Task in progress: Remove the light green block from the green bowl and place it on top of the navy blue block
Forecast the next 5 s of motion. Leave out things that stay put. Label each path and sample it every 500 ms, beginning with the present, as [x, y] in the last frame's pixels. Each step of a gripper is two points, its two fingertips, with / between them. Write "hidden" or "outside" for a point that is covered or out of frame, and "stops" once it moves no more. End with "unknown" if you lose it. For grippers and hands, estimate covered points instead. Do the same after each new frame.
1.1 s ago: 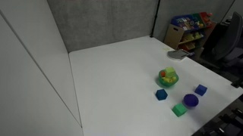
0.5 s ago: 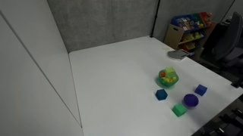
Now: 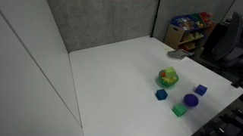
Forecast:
light green block: [170, 72] [170, 72] [170, 72] [170, 72] [170, 72] [170, 72] [169, 72] [168, 71] [166, 70] [166, 80] [168, 84]
gripper: outside [213, 43]/[206, 45] [191, 52]/[181, 55] [180, 57]/[170, 61] [175, 63]/[165, 67] [174, 68]/[164, 72] [174, 71]/[166, 75] [172, 70]/[166, 73] [169, 69]/[163, 72] [170, 78]/[164, 82] [171, 82]/[166, 86]

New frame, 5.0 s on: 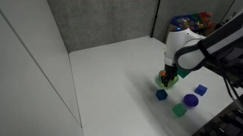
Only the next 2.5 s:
light green block: [168, 84] [166, 86] [164, 89] stops
gripper: [171, 82]/[166, 86] [170, 84]/[165, 88] [168, 88]/[163, 91] [170, 88]/[161, 93] [172, 80]/[163, 85] [189, 76]/[179, 81]

